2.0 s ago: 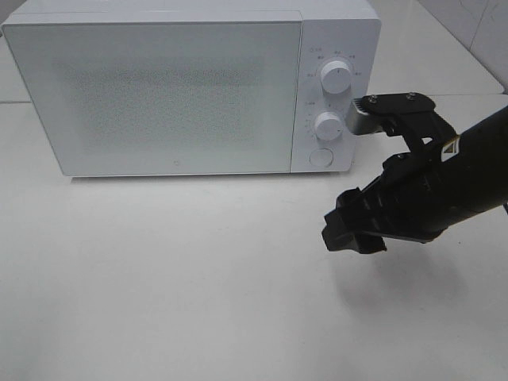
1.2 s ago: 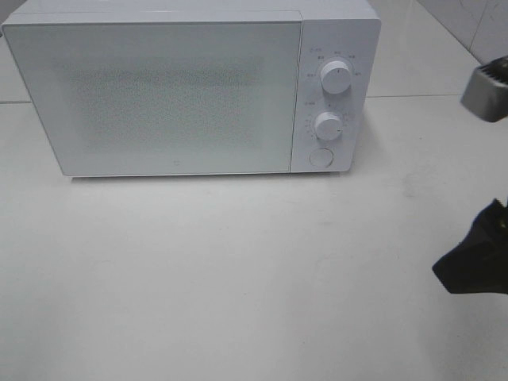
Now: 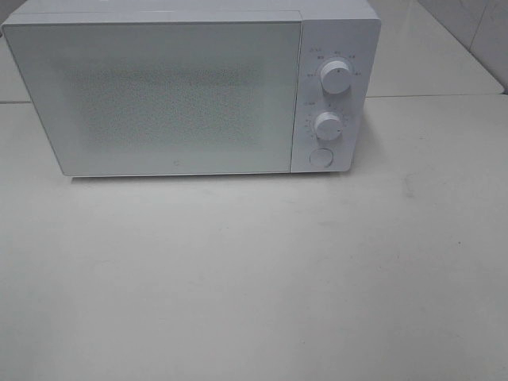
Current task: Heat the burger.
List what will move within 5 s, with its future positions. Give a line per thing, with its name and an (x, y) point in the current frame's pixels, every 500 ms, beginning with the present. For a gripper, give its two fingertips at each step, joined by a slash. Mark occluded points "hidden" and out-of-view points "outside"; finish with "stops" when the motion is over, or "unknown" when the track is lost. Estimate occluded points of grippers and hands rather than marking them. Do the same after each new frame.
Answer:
black robot gripper: outside outside outside outside outside (503, 97)/(506, 79) (458, 82)/(459, 61) (427, 100)/(424, 62) (408, 137)/(419, 91) (352, 189)/(368, 144) (342, 178)/(358, 144)

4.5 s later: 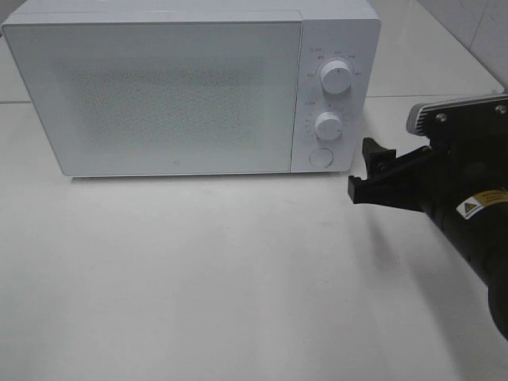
black robot gripper: (352, 189)/(368, 144) (342, 178)/(358, 144) (331, 167)/(348, 145) (321, 156)/(337, 146) (329, 168)/(342, 159) (338, 180)/(346, 171) (342, 185)/(347, 177) (329, 168)/(333, 162) (324, 163)/(327, 157) (319, 160)/(322, 155) (319, 160)/(322, 155)

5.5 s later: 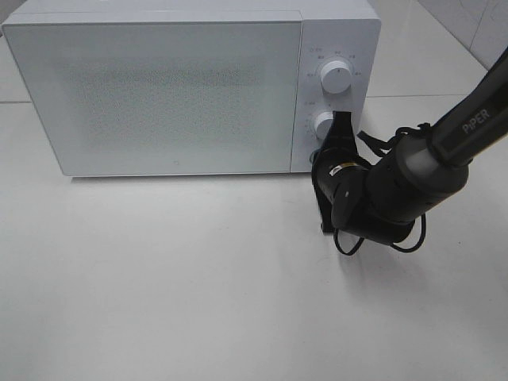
white microwave door: (163, 98) (161, 107) (151, 123) (112, 163) (89, 179) stops
black robot gripper: (319, 160)/(322, 155) (318, 160)/(321, 154) (317, 160)/(321, 154) (318, 159)/(321, 154) (319, 156)/(322, 150) (319, 148)/(319, 142) (288, 164)/(293, 157) (301, 188)/(311, 176) (340, 210)/(347, 197) (369, 203)/(342, 210) (368, 193)/(346, 211)

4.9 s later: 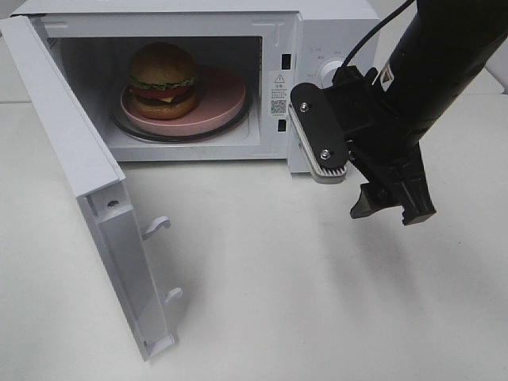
pink plate: (183, 101) (183, 101) (183, 101) (183, 101) (183, 101) (183, 101) (183, 101) (188, 100) (196, 100) (193, 100) (188, 97)
burger: (164, 81) (164, 81) (164, 81) (164, 81) (164, 81) (164, 81) (164, 81) (171, 79) (181, 78) (178, 77) (172, 72)
black robot gripper: (376, 195)/(353, 214) (335, 183)/(315, 201) (287, 162)/(270, 180) (252, 147)/(238, 166) (230, 138)/(216, 162) (212, 129)/(199, 155) (210, 120)/(197, 148) (215, 119)/(207, 140) (215, 121)/(212, 132) stops

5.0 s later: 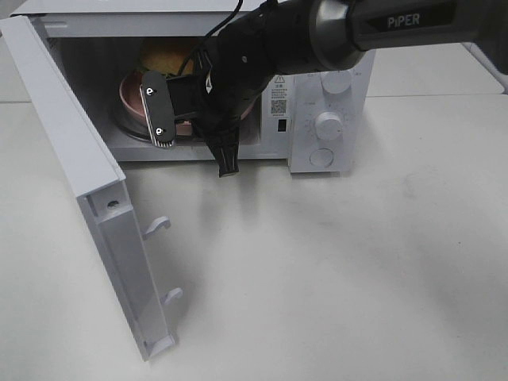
pink plate: (188, 97) (190, 111) (187, 117) (198, 129) (224, 140) (261, 148) (306, 171) (368, 181) (440, 178) (504, 167) (506, 155)
burger: (172, 72) (171, 84) (168, 90) (177, 101) (203, 110) (239, 113) (280, 136) (340, 139) (415, 134) (489, 122) (506, 113)
black robot gripper: (212, 122)/(209, 133) (219, 139)/(213, 150) (227, 147)/(221, 159) (246, 161)/(242, 173) (276, 174)/(274, 187) (317, 186)/(318, 200) (364, 221)/(367, 237) (409, 240)/(417, 259) (462, 241)/(467, 260) (506, 232)/(506, 251) outside

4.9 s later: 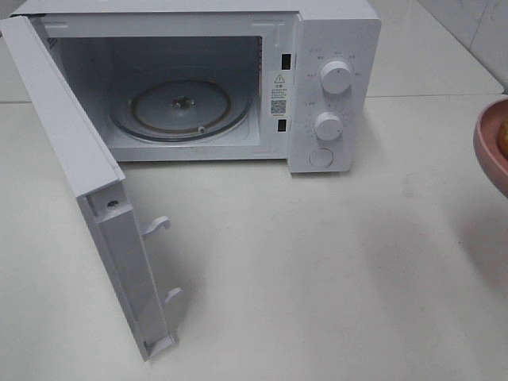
pink plate: (506, 155) hidden hidden hidden (506, 287) (506, 283) (506, 279) (506, 276) stops
burger: (506, 113) hidden hidden hidden hidden hidden hidden hidden hidden (506, 241) (506, 241)
black robot gripper: outside (506, 254)/(506, 271) (506, 268)/(506, 284) (496, 282)/(495, 298) (484, 295)/(483, 311) (475, 287)/(460, 280) (466, 279)/(438, 249) (460, 274)/(425, 231) outside outside outside

